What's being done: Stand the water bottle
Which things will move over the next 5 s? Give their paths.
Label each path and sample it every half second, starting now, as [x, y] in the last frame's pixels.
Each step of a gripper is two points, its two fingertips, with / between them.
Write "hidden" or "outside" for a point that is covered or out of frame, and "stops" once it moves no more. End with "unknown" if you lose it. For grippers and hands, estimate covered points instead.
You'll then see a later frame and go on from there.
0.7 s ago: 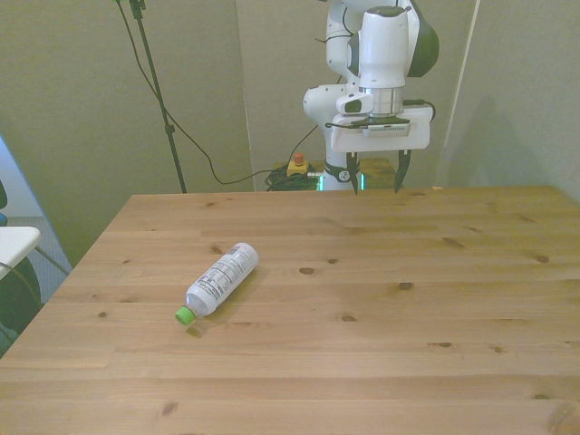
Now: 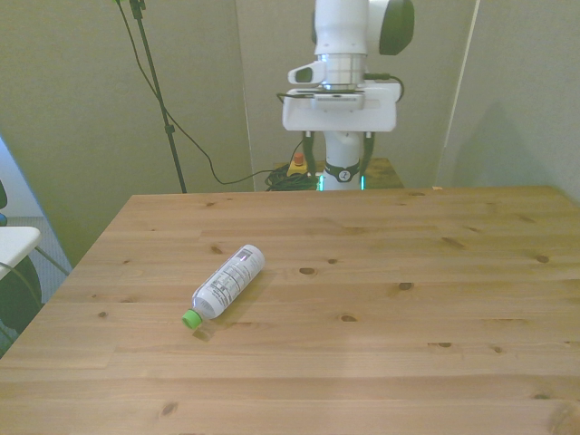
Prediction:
plastic water bottle with green cap: [227, 284] [228, 284] [230, 285] [230, 285] [230, 285] [232, 284] [236, 283] [246, 282] [272, 285] [285, 289] [278, 310]
robot gripper: [314, 178]/[361, 177] [254, 216]/[300, 221] [195, 254]/[240, 266] [164, 294]/[207, 311] [171, 316]/[214, 335] [184, 322]/[219, 337] [194, 322]/[218, 333] [205, 319]/[223, 327] [227, 297]/[247, 306] [238, 268]/[261, 278] [236, 268]/[260, 280]

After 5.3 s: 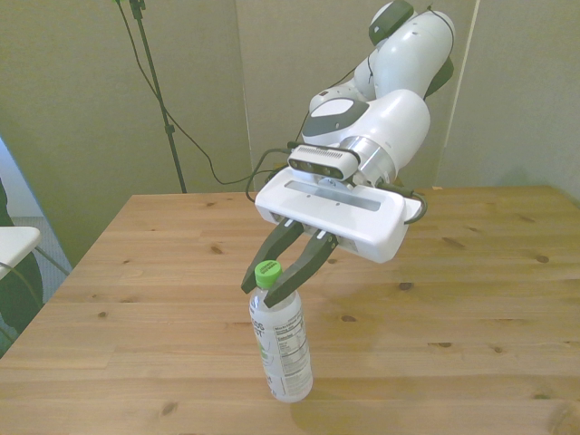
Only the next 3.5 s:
robot gripper: [246, 291]/[268, 305] [239, 289]/[269, 309] [233, 286]/[269, 313] [223, 274]/[267, 305] [230, 221]/[276, 247] [276, 219]/[323, 242] [316, 224]/[363, 235] [339, 227]/[387, 230]

